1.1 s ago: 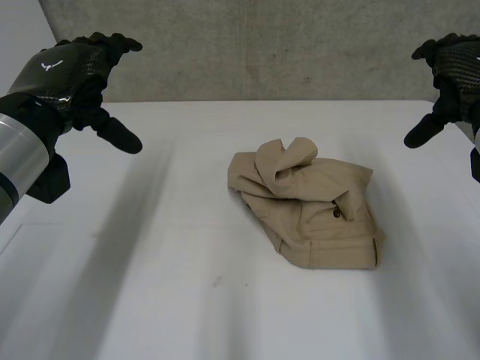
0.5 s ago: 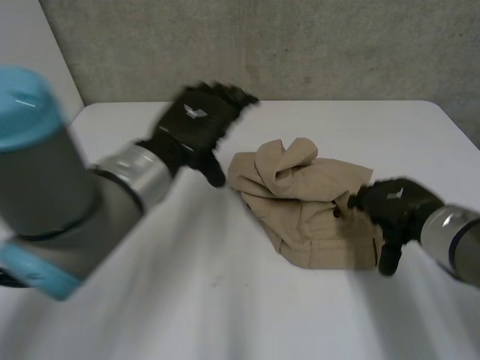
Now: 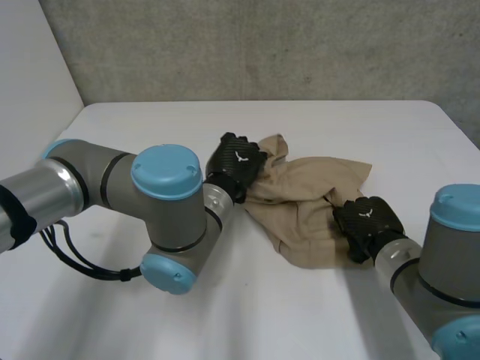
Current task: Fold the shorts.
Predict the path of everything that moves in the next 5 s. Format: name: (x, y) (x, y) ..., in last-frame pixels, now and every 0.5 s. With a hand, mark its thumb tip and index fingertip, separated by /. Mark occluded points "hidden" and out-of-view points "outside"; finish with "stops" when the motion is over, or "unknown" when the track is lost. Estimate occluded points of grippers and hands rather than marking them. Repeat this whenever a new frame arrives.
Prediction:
khaki shorts: (307, 205) (259, 191) (247, 229) (250, 229) (236, 71) (247, 206) (229, 210) (229, 210) (258, 148) (246, 140) (223, 46)
left robot hand: (253, 182)/(266, 157) (175, 219)/(193, 178) (157, 236)/(188, 164) (229, 236)/(254, 179) outside (160, 232)/(164, 205) (157, 185)/(175, 97) (208, 196)/(222, 157) (152, 99)/(166, 63) (145, 112)/(158, 76) outside
right robot hand: (351, 254)/(337, 218) (331, 191)/(311, 152) (335, 221)/(288, 151) (341, 220)/(325, 164) outside (345, 209)/(329, 178) (330, 215)/(306, 182) (335, 195)/(305, 149) (369, 114)/(349, 77) (371, 121)/(350, 92) outside

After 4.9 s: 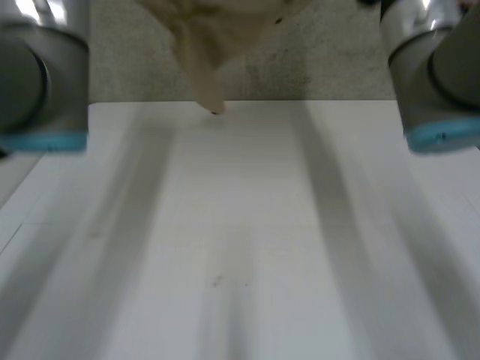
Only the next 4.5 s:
khaki shorts: (219, 11) (241, 184) (241, 251) (246, 250) (247, 240) (259, 203) (258, 204) (258, 206) (274, 212) (299, 221)
left robot hand: outside (169, 231)/(175, 209) (147, 259)/(164, 232) (180, 227)/(195, 202) (174, 205)/(191, 177) (205, 137)/(215, 110) (194, 169)/(207, 124) (183, 201)/(199, 137) (174, 218)/(190, 143) (170, 215)/(186, 139)
right robot hand: outside (332, 216)/(319, 193) (355, 251)/(341, 235) (335, 292)/(305, 220) (299, 341)/(277, 300) (331, 200)/(318, 173) (336, 220)/(325, 192) (341, 240)/(333, 211) (366, 227)/(355, 197) (400, 191)/(382, 159)

